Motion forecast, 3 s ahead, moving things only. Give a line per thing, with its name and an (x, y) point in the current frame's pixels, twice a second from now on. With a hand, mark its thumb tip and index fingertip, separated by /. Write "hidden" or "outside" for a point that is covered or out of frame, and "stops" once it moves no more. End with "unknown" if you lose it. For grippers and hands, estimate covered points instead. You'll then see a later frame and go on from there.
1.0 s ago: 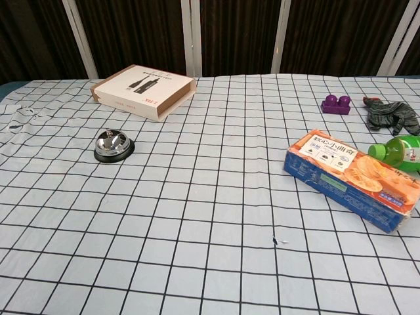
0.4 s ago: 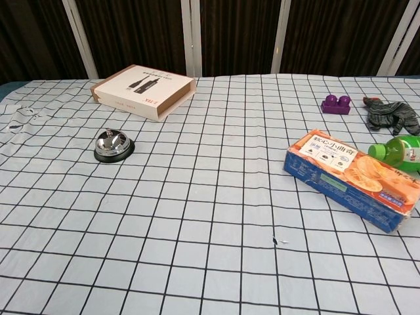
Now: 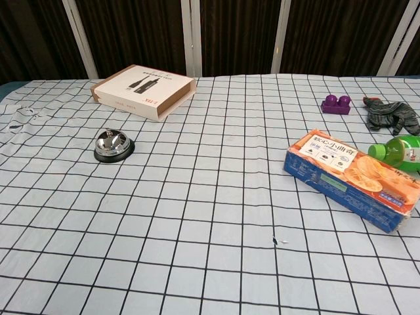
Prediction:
five-fingered robot hand: outside outside (65, 120)/(97, 89) (96, 135)/(123, 109) (124, 144)/(143, 122) (127, 116)/(150, 87) outside

